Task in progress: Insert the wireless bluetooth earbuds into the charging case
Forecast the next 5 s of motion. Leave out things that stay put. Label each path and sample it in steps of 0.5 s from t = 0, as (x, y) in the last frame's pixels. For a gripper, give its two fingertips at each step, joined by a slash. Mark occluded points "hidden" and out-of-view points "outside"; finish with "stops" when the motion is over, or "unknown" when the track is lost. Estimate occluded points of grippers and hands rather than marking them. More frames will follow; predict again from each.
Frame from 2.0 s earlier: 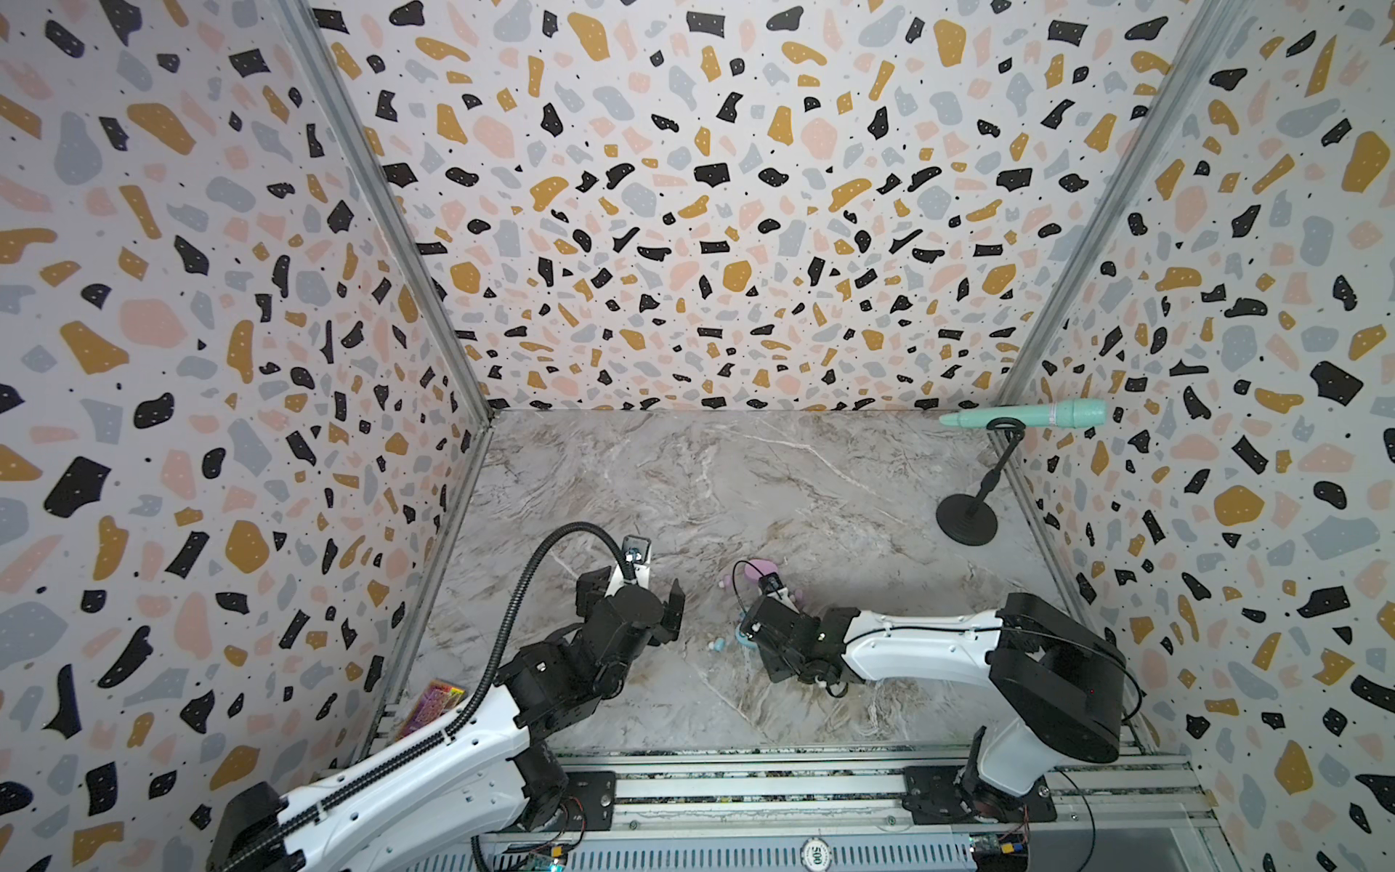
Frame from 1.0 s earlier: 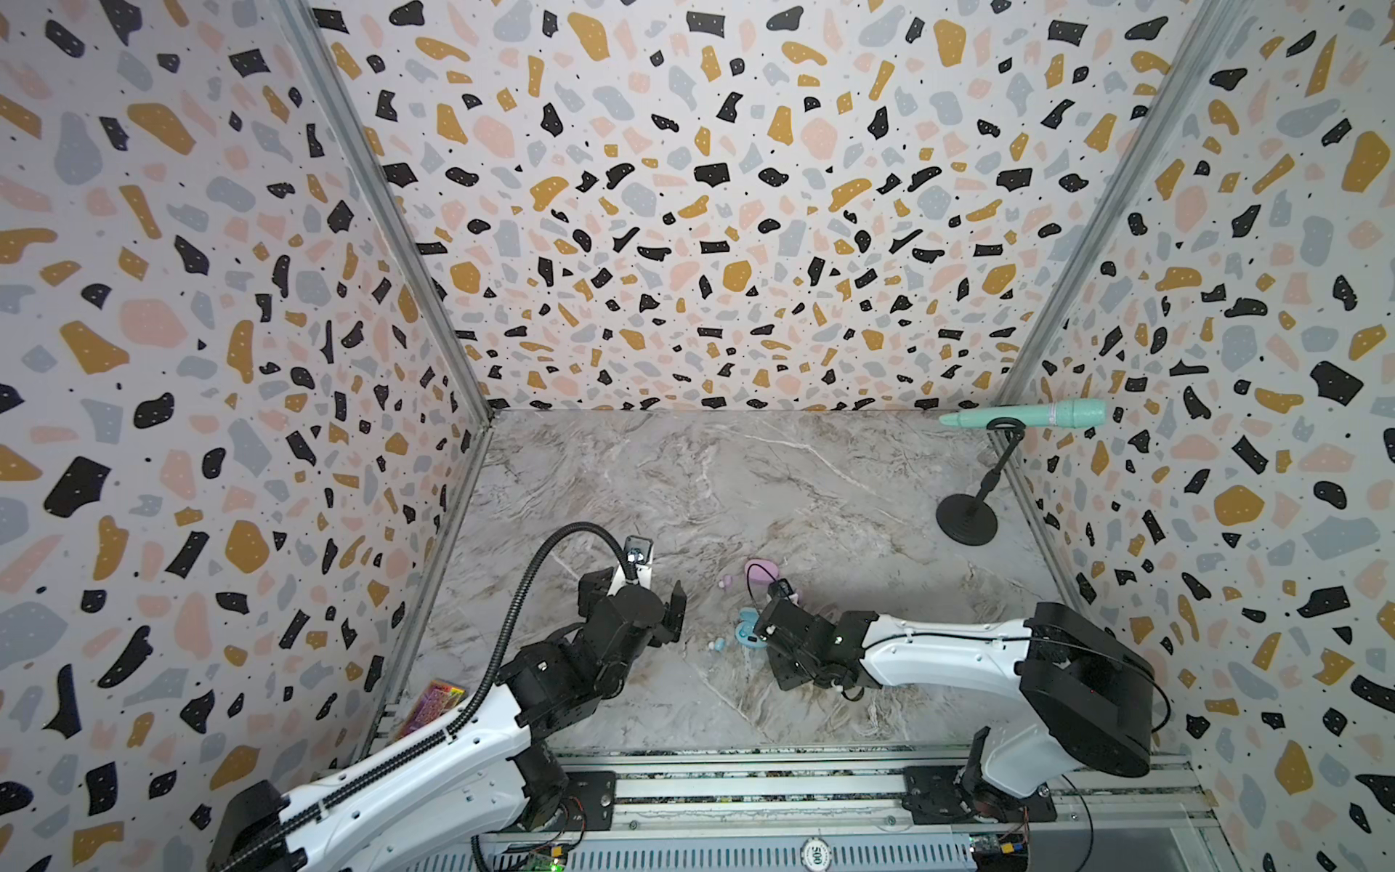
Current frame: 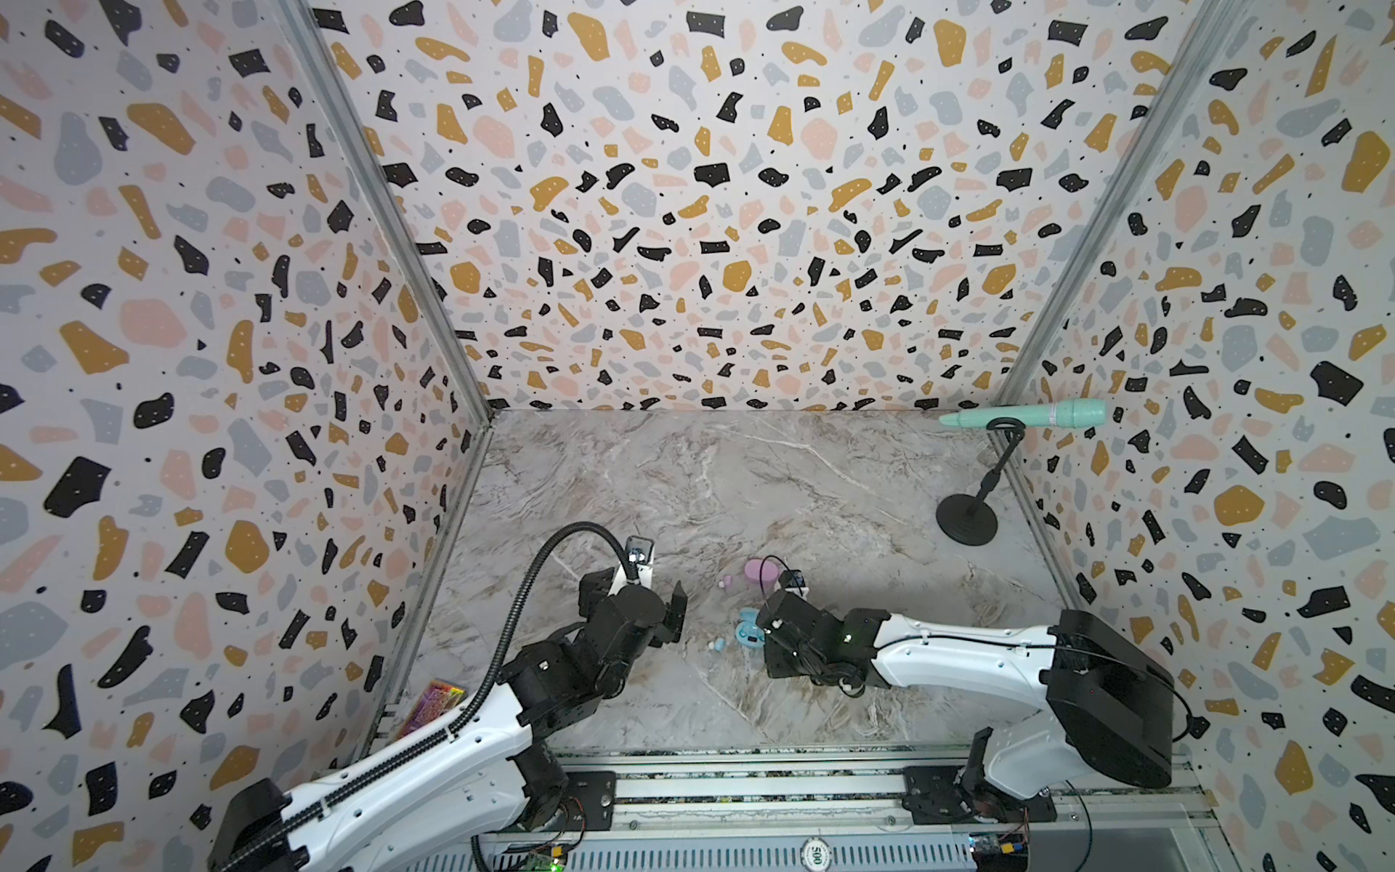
robot's right gripper: (761, 649)/(779, 649) (765, 651)/(781, 652) (772, 648)/(785, 648) (778, 644)/(789, 644) (775, 637)/(786, 636) (781, 637)/(787, 637) (784, 638)/(789, 638) (782, 628)/(794, 627) (779, 625)/(796, 625) (770, 621)/(786, 623) (768, 616)/(782, 619)

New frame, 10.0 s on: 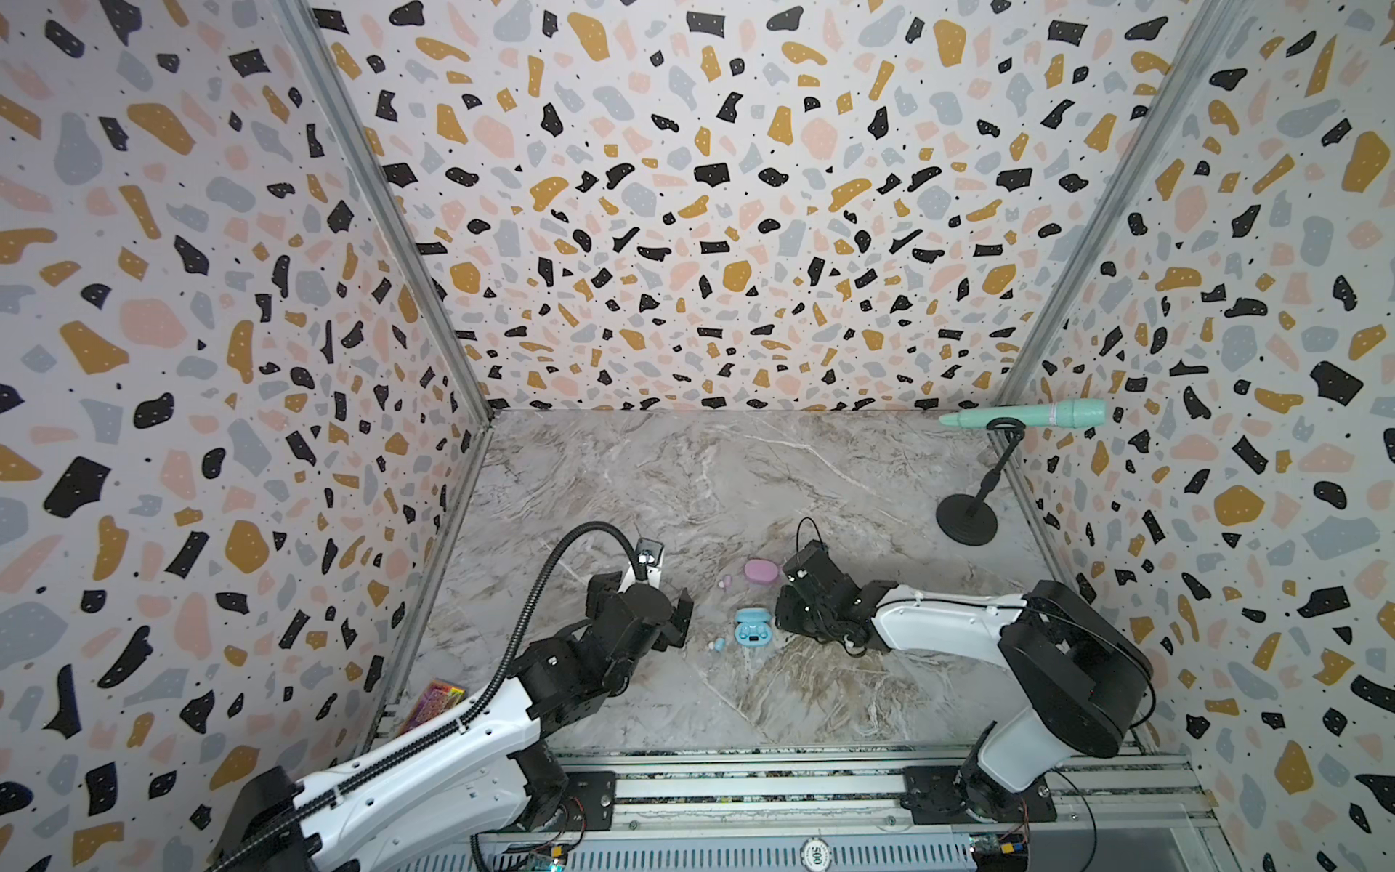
robot's right gripper: (774, 608)/(781, 611) (781, 607)/(788, 609) (777, 621)/(784, 621) (764, 616)/(771, 615) (755, 620)/(763, 619) stops

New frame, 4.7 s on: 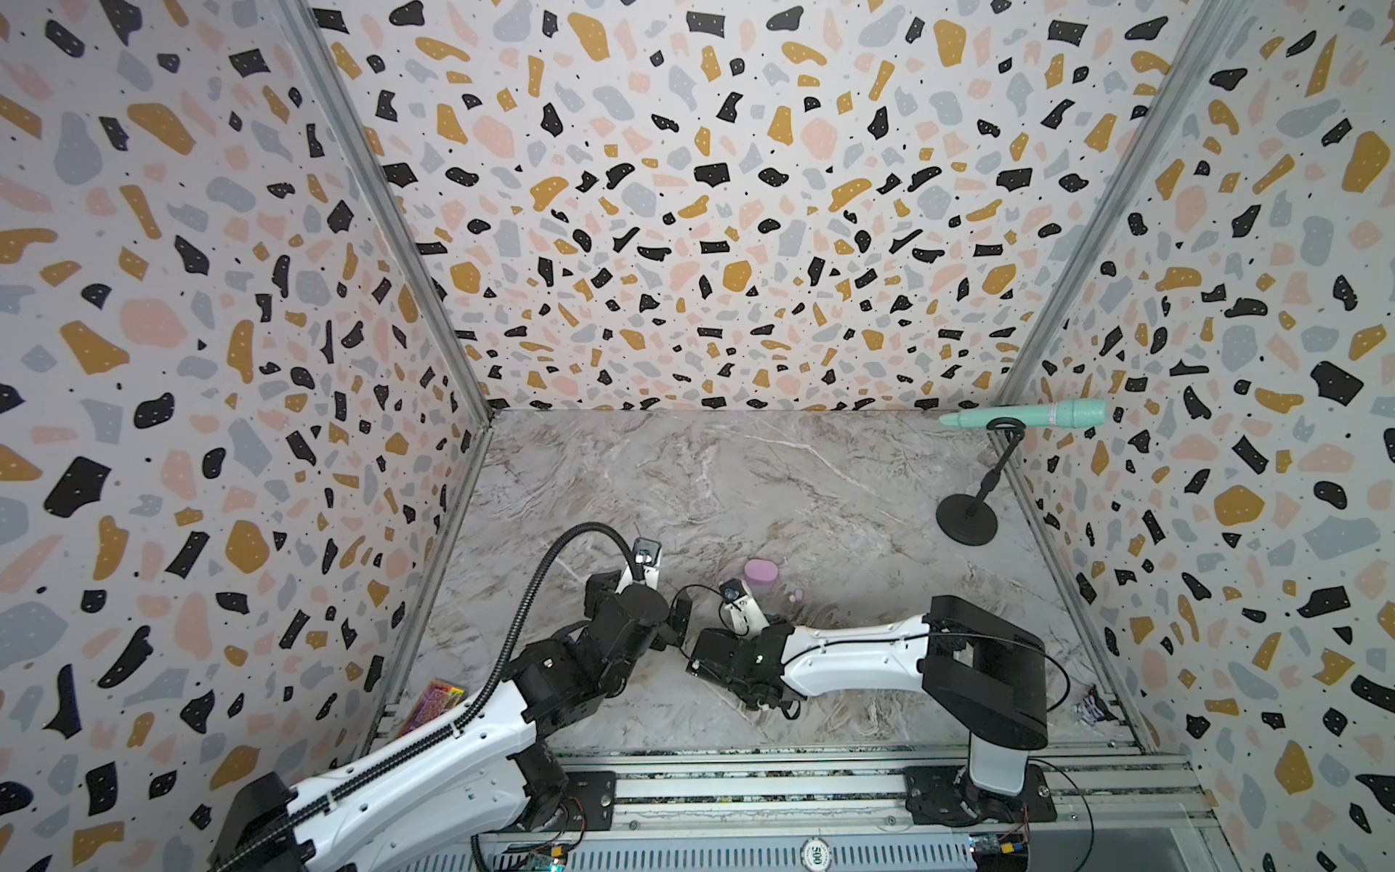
robot's right gripper: (758, 630)/(765, 627) (756, 632)/(766, 628) (753, 634)/(765, 629) (746, 633)/(762, 627) (725, 630)/(770, 620) (697, 638)/(742, 631) (696, 639)/(733, 636) (704, 648)/(730, 649) stops

